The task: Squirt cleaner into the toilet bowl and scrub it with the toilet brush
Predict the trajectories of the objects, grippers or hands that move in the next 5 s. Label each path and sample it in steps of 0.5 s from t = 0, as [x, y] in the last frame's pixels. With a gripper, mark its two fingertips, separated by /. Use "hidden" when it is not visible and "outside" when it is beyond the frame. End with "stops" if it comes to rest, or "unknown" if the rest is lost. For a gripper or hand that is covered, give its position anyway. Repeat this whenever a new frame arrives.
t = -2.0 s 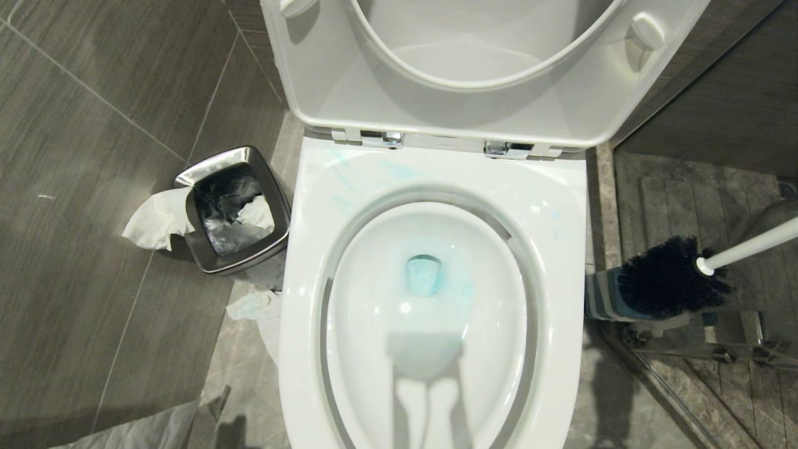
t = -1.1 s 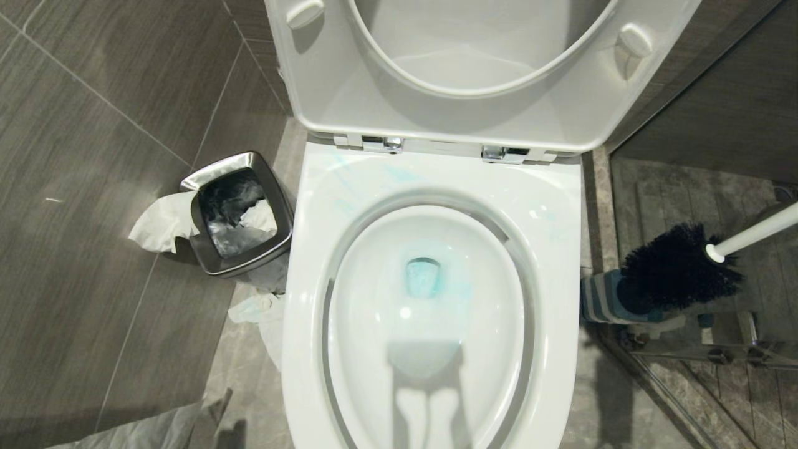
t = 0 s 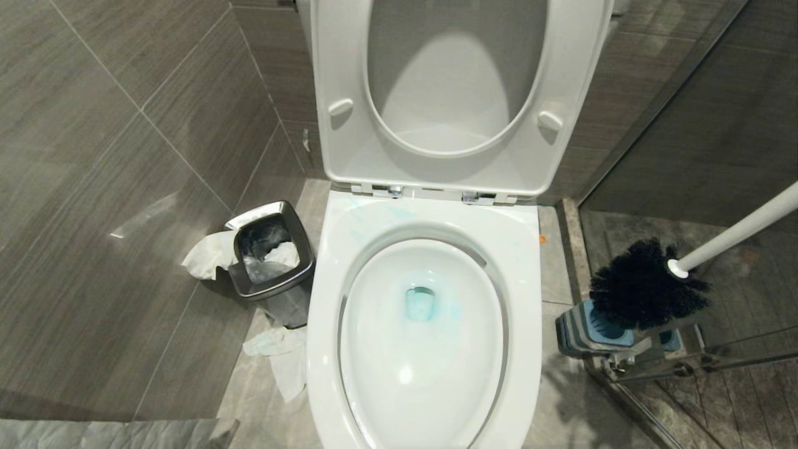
toilet brush with white handle and black bristles: [704, 256] [632, 215] [559, 175] [495, 160] [453, 190] [433, 229] [425, 256] [428, 256] [428, 256] [421, 268] [420, 268]
robot's right gripper: outside [691, 60]/[699, 57] [563, 112]/[572, 109] [500, 138]/[508, 137] [450, 172]/[458, 171] [431, 211]/[438, 209] [424, 228]/[431, 226] [423, 233]/[430, 231] [438, 233]/[445, 231] [420, 250]/[427, 248] [422, 239]/[430, 237]

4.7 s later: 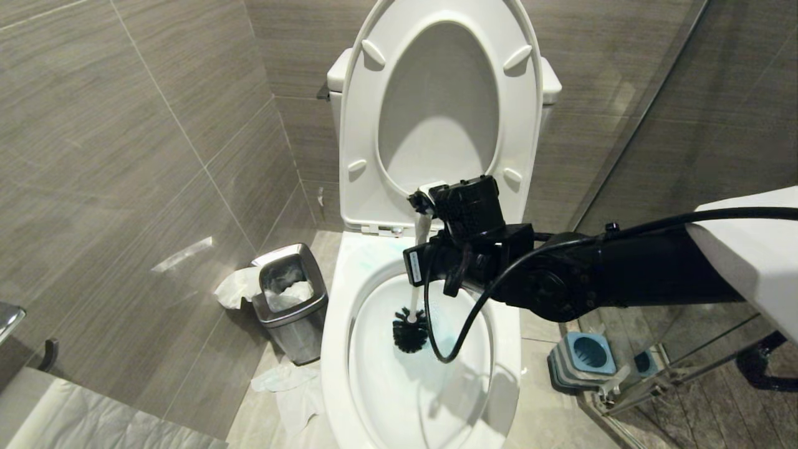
toilet brush with white handle and black bristles: [418, 273] [422, 263] [426, 253] [423, 256] [404, 287] [407, 313] [446, 311] [464, 287] [459, 259] [424, 263] [416, 283]
robot's right gripper: [415, 249]/[423, 247] [432, 238]/[440, 235] [434, 230]/[442, 227] [421, 223]/[429, 221] [382, 251]/[389, 249] [397, 294]/[405, 290] [444, 288]/[453, 284] [467, 263]/[476, 260] [456, 239]/[463, 237] [421, 236]/[428, 234] [394, 259]/[402, 256]

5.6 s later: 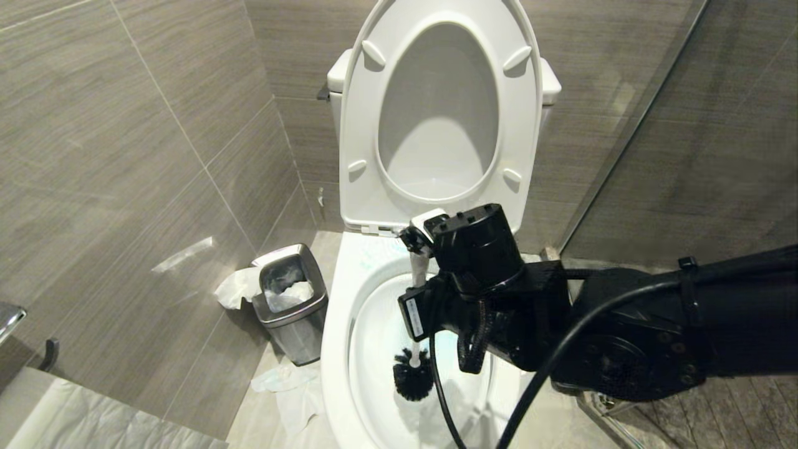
toilet brush with white handle and black bristles: [416, 312] [458, 291] [460, 261] [426, 255] [395, 281] [421, 287] [455, 289] [456, 254] [442, 255] [426, 270] [419, 263]
robot's right gripper: [414, 287]/[422, 284] [463, 270]/[471, 267] [459, 241]/[466, 239] [423, 233]/[431, 231] [388, 259]/[396, 256] [399, 281]/[407, 277] [452, 274]/[460, 271] [454, 230]/[462, 228] [442, 234]/[450, 231] [419, 257]/[426, 255] [414, 244]/[421, 242]

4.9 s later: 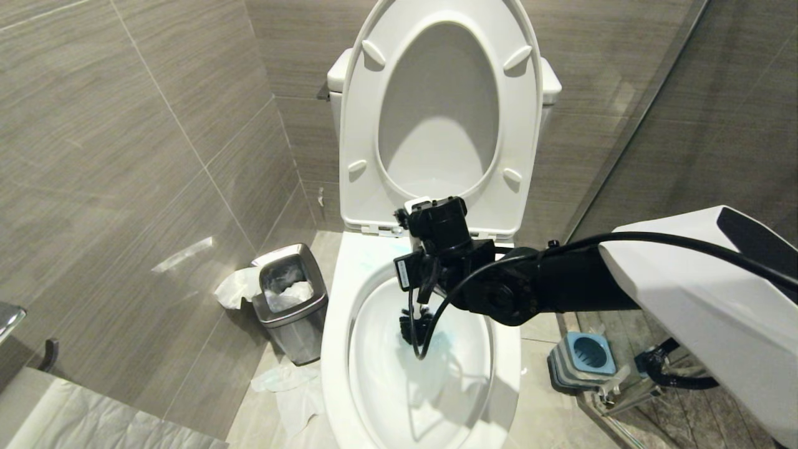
toilet brush with white handle and black bristles: [416, 274] [425, 232] [421, 258] [418, 280] [428, 270] [439, 258] [426, 264] [413, 271] [422, 264] [431, 257] [438, 261]
robot's right gripper: [413, 255]/[420, 253] [423, 213]/[431, 211] [418, 238]/[426, 236] [413, 262]/[420, 260] [421, 238]/[429, 236] [438, 238]/[447, 236] [429, 246]/[438, 243] [403, 256]/[411, 253] [394, 238]/[402, 236] [413, 230]/[420, 228] [442, 242]/[450, 239]

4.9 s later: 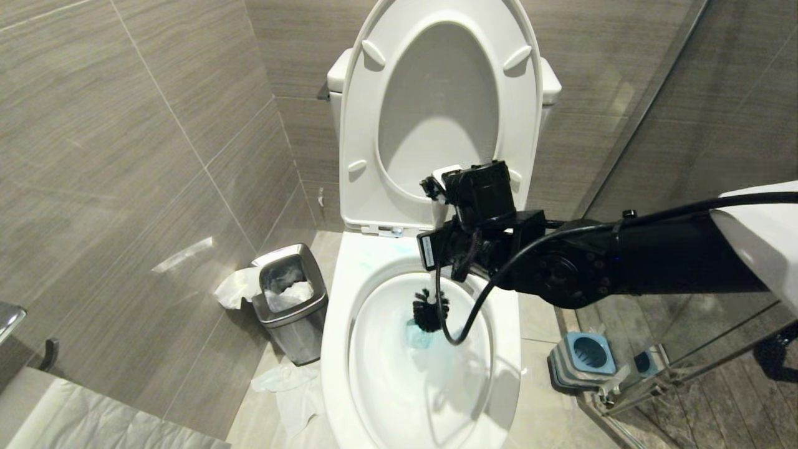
toilet brush with white handle and black bristles: [438, 252] [438, 285] [424, 314] [394, 304] [393, 276] [414, 265] [436, 255] [458, 279] [436, 308] [404, 302] [403, 265]
robot's right gripper: [434, 234]/[441, 232] [451, 266]/[459, 263] [416, 299]/[424, 294] [382, 288]/[390, 284] [388, 255]/[395, 252] [409, 241]/[416, 239] [435, 230]/[442, 229] [458, 262]/[465, 260] [432, 287]/[441, 284] [399, 283]/[407, 279] [395, 244]/[403, 242]

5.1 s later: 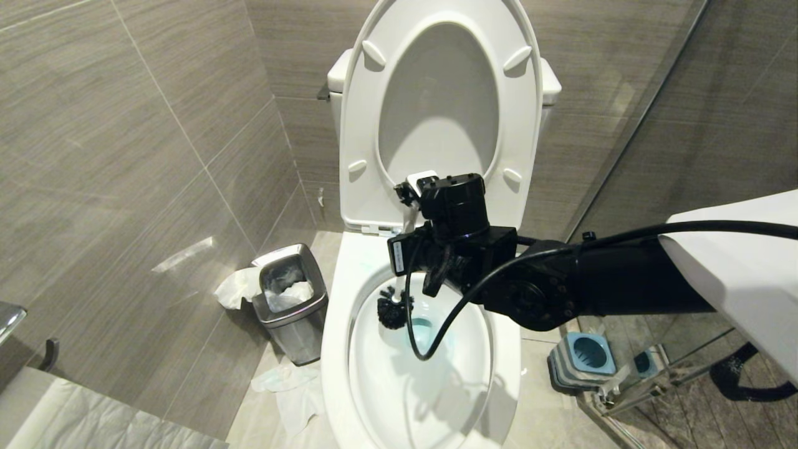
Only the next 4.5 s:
toilet brush with white handle and black bristles: [405, 254] [441, 247] [452, 258] [445, 259] [437, 253] [428, 265] [429, 259] [454, 242] [441, 276] [433, 277]
robot's right gripper: [403, 235]/[411, 233] [439, 227]/[447, 226] [457, 244]/[464, 242] [446, 226]/[454, 224] [438, 225]/[446, 223] [423, 248]/[429, 246] [427, 239]/[434, 237] [454, 222]/[462, 220] [437, 253]/[445, 251] [430, 255]/[437, 253]

